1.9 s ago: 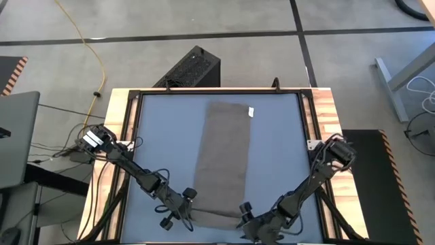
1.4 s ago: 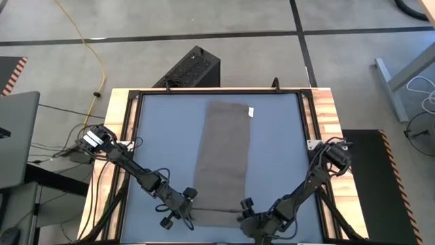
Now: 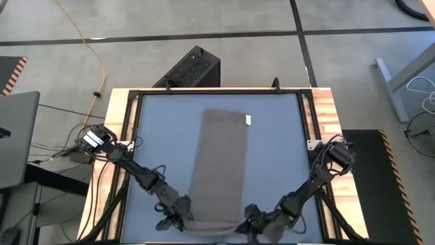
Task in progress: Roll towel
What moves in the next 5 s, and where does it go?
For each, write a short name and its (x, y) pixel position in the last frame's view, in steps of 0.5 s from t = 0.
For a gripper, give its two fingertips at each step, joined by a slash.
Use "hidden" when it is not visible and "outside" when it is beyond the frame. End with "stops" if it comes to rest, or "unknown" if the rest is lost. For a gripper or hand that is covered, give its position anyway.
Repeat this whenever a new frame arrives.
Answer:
robot's left gripper: (182, 232)/(182, 232) (183, 219)/(183, 219) (180, 215)/(180, 216) (184, 200)/(184, 200) (200, 221)/(200, 221) (204, 215)/(204, 215) (202, 209)/(202, 209) (202, 211)/(202, 211) (202, 211)/(202, 211) stops
robot's right gripper: (236, 233)/(236, 232) (239, 222)/(239, 222) (238, 215)/(238, 215) (238, 213)/(238, 213) (238, 213)/(239, 212) (238, 213)/(239, 212) (237, 211)/(239, 210) (240, 209)/(244, 207) (241, 220)/(241, 212) (239, 225)/(236, 216) (239, 228)/(237, 218)

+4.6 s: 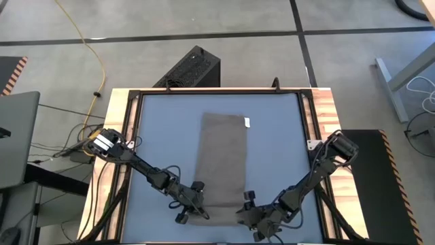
gray towel: (221, 171) (221, 171) (219, 171) (218, 170) (217, 171) (215, 173) stops
robot's left gripper: (201, 213)/(201, 213) (201, 213)/(199, 216) (197, 215)/(193, 220) (190, 219)/(186, 224) (192, 215)/(190, 220) (184, 225)/(184, 225) (180, 220)/(179, 222) (184, 213)/(181, 216) (184, 218)/(180, 225) (187, 224)/(182, 233) (190, 224)/(188, 233)
robot's right gripper: (238, 224)/(236, 214) (239, 227)/(237, 217) (237, 223)/(236, 213) (235, 219)/(234, 210) (235, 218)/(235, 210) (237, 224)/(237, 222) (235, 220)/(236, 219) (234, 216)/(235, 215) (233, 216)/(234, 214) (232, 215)/(233, 213) (230, 213)/(231, 212)

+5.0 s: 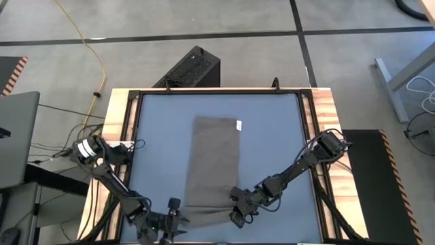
robot's left gripper: (190, 224)/(188, 233) (189, 219)/(187, 228) (190, 222)/(188, 231) (188, 223)/(188, 225) (183, 229)/(183, 229) (183, 226)/(183, 226) stops
robot's right gripper: (230, 213)/(231, 212) (230, 213)/(230, 211) (229, 212)/(230, 211) (231, 215)/(232, 214) (235, 225)/(237, 224) (235, 229)/(238, 225) (238, 231)/(238, 222) (230, 230)/(230, 221) stops

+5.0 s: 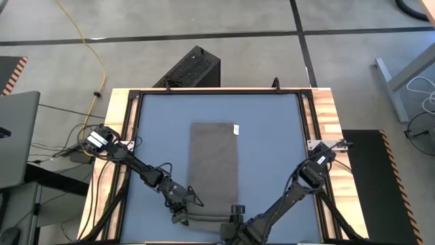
robot's left gripper: (185, 224)/(185, 225) (184, 227)/(184, 228) (183, 228)/(183, 228) (180, 221)/(179, 225) (192, 232)/(191, 236) (197, 235)/(196, 239) (198, 227)/(196, 238) (193, 225)/(193, 229) (194, 230)/(194, 230) stops
robot's right gripper: (230, 232)/(230, 222) (233, 236)/(233, 234) (235, 233)/(235, 231) (232, 231)/(232, 229) (231, 232)/(231, 230) (231, 232)/(231, 230) (231, 233)/(232, 231) (234, 234)/(234, 232) (236, 230)/(237, 224) (230, 239)/(229, 226) (226, 236)/(223, 225)

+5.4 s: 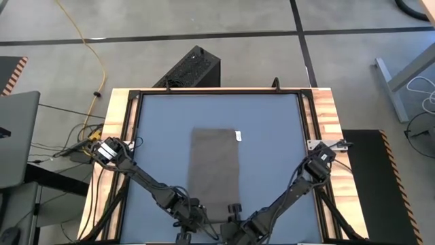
gray towel: (213, 182) (215, 184) (217, 182) (217, 182) (217, 182) (217, 182) (218, 181) (219, 181) (219, 181) (223, 183) (226, 185)
robot's left gripper: (194, 229)/(194, 229) (193, 232)/(193, 232) (192, 220)/(192, 223) (193, 208)/(193, 212) (212, 229)/(212, 230) (212, 224)/(212, 224) (215, 223)/(215, 223) (214, 222)/(214, 222) (214, 224)/(214, 224) (212, 226)/(212, 226) (203, 232)/(203, 232)
robot's right gripper: (229, 234)/(228, 226) (232, 233)/(232, 232) (231, 229)/(232, 228) (231, 228)/(232, 227) (230, 227)/(231, 226) (228, 228)/(229, 225) (235, 223)/(239, 216) (232, 230)/(231, 219) (230, 232)/(229, 222) (230, 228)/(230, 224) (231, 233)/(231, 231)

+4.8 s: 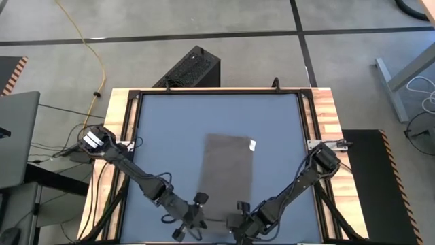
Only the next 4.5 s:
gray towel: (225, 184) (227, 186) (229, 186) (230, 187) (231, 188) (232, 189) (233, 190) (230, 189) stops
robot's left gripper: (207, 229)/(207, 229) (203, 231)/(201, 234) (206, 221)/(202, 230) (208, 225)/(204, 233) (207, 220)/(203, 229) (201, 227)/(201, 228) (199, 222)/(199, 222) (195, 215)/(195, 215) (197, 212)/(197, 212) (198, 210)/(198, 212)
robot's right gripper: (232, 232)/(232, 229) (229, 229)/(229, 227) (234, 230)/(234, 228) (235, 232)/(236, 229) (235, 231)/(236, 229) (238, 236)/(239, 234) (238, 236)/(240, 233) (238, 237)/(241, 228) (230, 240)/(230, 228) (231, 233)/(233, 225)

